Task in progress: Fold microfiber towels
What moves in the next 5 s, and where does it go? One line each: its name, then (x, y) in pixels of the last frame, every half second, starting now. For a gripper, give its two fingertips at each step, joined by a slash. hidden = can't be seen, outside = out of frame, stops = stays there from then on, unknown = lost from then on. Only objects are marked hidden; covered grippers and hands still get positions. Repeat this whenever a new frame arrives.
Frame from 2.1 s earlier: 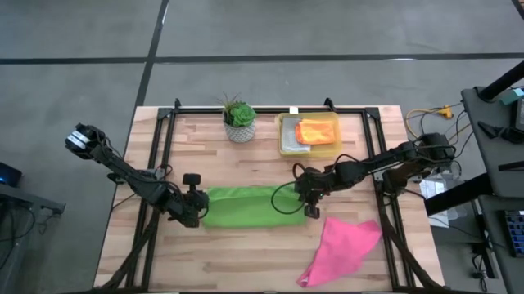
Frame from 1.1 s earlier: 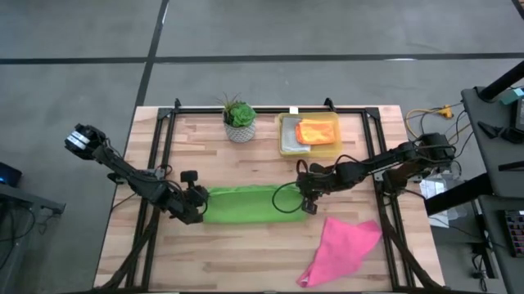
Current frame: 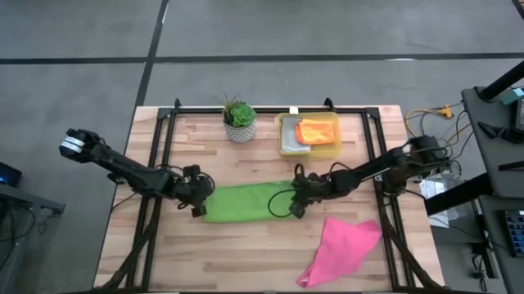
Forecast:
green microfiber towel: (253, 203) (250, 207) (247, 211) (244, 213) (244, 213) (244, 213) (247, 213) (251, 213) (253, 213) (252, 214) (263, 212)
robot's left gripper: (211, 191)/(211, 192) (209, 210)/(209, 210) (204, 240)/(204, 240) (204, 229)/(204, 229) (233, 203)/(233, 203) (262, 194)/(262, 194) (260, 173)/(260, 173) (254, 162)/(254, 162) (242, 196)/(242, 196) (234, 222)/(234, 222) (239, 234)/(239, 234)
robot's right gripper: (292, 199)/(293, 197) (288, 188)/(288, 188) (280, 178)/(280, 178) (274, 197)/(274, 197) (248, 217)/(248, 217) (230, 230)/(230, 230) (253, 235)/(253, 235) (266, 233)/(266, 233) (263, 209)/(263, 209) (274, 188)/(274, 188) (276, 181)/(276, 181)

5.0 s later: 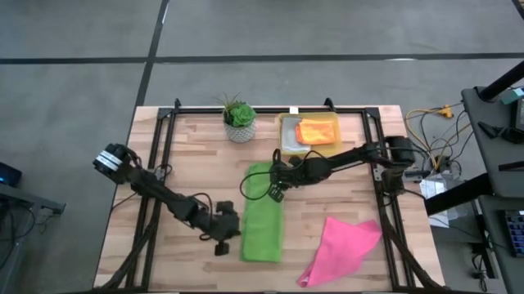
green microfiber towel: (263, 212) (264, 212) (264, 212) (264, 212) (264, 212) (264, 213) (259, 218) (257, 228) (255, 223) (254, 216) (255, 214)
robot's left gripper: (239, 234)/(239, 234) (245, 238)/(245, 238) (242, 246)/(237, 250) (249, 248)/(240, 254) (245, 251)/(244, 252) (247, 251)/(246, 251) (242, 259)/(242, 259) (233, 274)/(233, 274) (234, 243)/(234, 243) (238, 214)/(238, 214) (242, 205)/(242, 205)
robot's right gripper: (276, 181)/(276, 181) (283, 209)/(283, 209) (290, 230)/(290, 229) (286, 234)/(286, 234) (284, 253)/(283, 249) (283, 260)/(277, 252) (277, 257)/(277, 257) (281, 272)/(281, 272) (277, 245)/(277, 245) (277, 222)/(277, 222) (279, 211)/(279, 211)

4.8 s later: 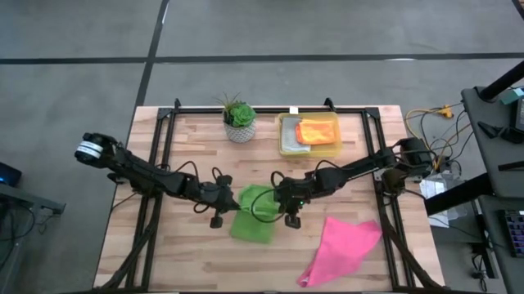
green microfiber towel: (255, 215) (256, 212) (257, 203) (256, 193) (256, 193) (256, 193) (256, 193) (257, 198) (255, 210) (252, 217) (250, 216)
robot's left gripper: (240, 209)/(240, 209) (243, 200)/(243, 200) (243, 190)/(243, 190) (238, 163)/(241, 170) (245, 181)/(245, 183) (243, 208)/(243, 209) (244, 209)/(241, 221) (237, 213)/(237, 217) (236, 230)/(236, 230) (237, 222)/(237, 222) (236, 213)/(236, 213)
robot's right gripper: (279, 213)/(279, 213) (279, 205)/(279, 205) (277, 194)/(277, 194) (272, 176)/(275, 171) (271, 195)/(274, 189) (271, 215)/(272, 205) (269, 223)/(268, 209) (269, 218)/(269, 216) (271, 239)/(271, 239) (269, 229)/(269, 229) (265, 214)/(265, 214)

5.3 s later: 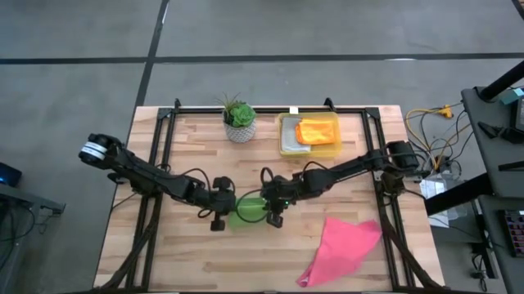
green microfiber towel: (250, 213) (247, 205) (247, 202) (247, 202) (247, 202) (245, 202) (247, 199) stops
robot's left gripper: (237, 210)/(237, 210) (237, 199)/(237, 202) (233, 182)/(237, 193) (234, 181)/(237, 193) (241, 195)/(242, 204) (240, 203)/(240, 203) (239, 197)/(239, 197) (240, 187)/(240, 187) (242, 189)/(242, 189) (242, 192)/(242, 192) (239, 194)/(239, 194)
robot's right gripper: (264, 209)/(264, 209) (263, 195)/(263, 194) (261, 202)/(263, 194) (260, 196)/(262, 189) (253, 205)/(254, 200) (253, 200)/(253, 200) (254, 192)/(254, 192) (251, 207)/(251, 205) (256, 214)/(253, 199) (257, 205)/(253, 193) (255, 203)/(253, 191)

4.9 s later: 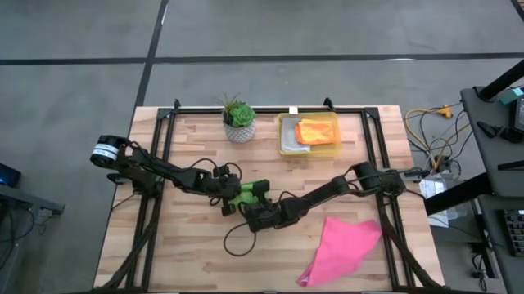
green microfiber towel: (246, 198) (245, 196) (246, 197) (283, 157) (307, 127) (314, 112) (316, 121) (316, 130) (315, 132) stops
robot's left gripper: (240, 193)/(240, 193) (239, 187)/(239, 187) (224, 161)/(224, 161) (218, 166)/(218, 166) (238, 172)/(238, 172) (254, 163)/(254, 163) (262, 157)/(262, 157) (263, 156)/(263, 156) (265, 155)/(265, 155) (293, 144)/(293, 144) (298, 134)/(298, 134)
robot's right gripper: (255, 202)/(253, 189) (253, 200)/(253, 199) (253, 197)/(253, 196) (288, 159)/(288, 159) (316, 121)/(316, 121) (318, 111)/(318, 111) (319, 124)/(319, 124) (319, 136)/(319, 135) (321, 137)/(321, 132) (322, 136)/(323, 132) (322, 140)/(324, 136)

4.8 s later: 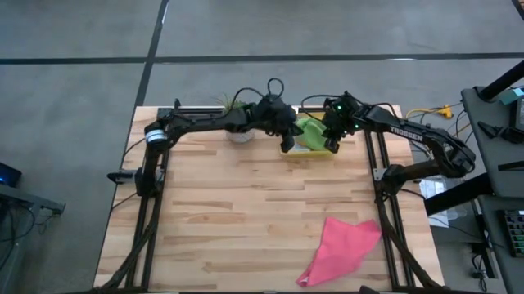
robot's left gripper: (303, 131)/(303, 131) (295, 136)/(295, 136) (294, 137)/(294, 137) (293, 139)/(293, 139) (291, 141)/(291, 141) (291, 142)/(291, 142) (291, 143)/(291, 143) (291, 144)/(291, 144) (289, 148)/(289, 148) (277, 152)/(277, 152) (255, 196)/(255, 196)
robot's right gripper: (322, 136)/(323, 134) (321, 142)/(323, 137) (317, 127)/(317, 127) (316, 125)/(316, 125) (312, 120)/(314, 115) (303, 124)/(303, 124) (315, 124)/(315, 124) (322, 125)/(322, 125) (324, 114)/(324, 114) (330, 128)/(330, 128) (331, 199)/(331, 198)

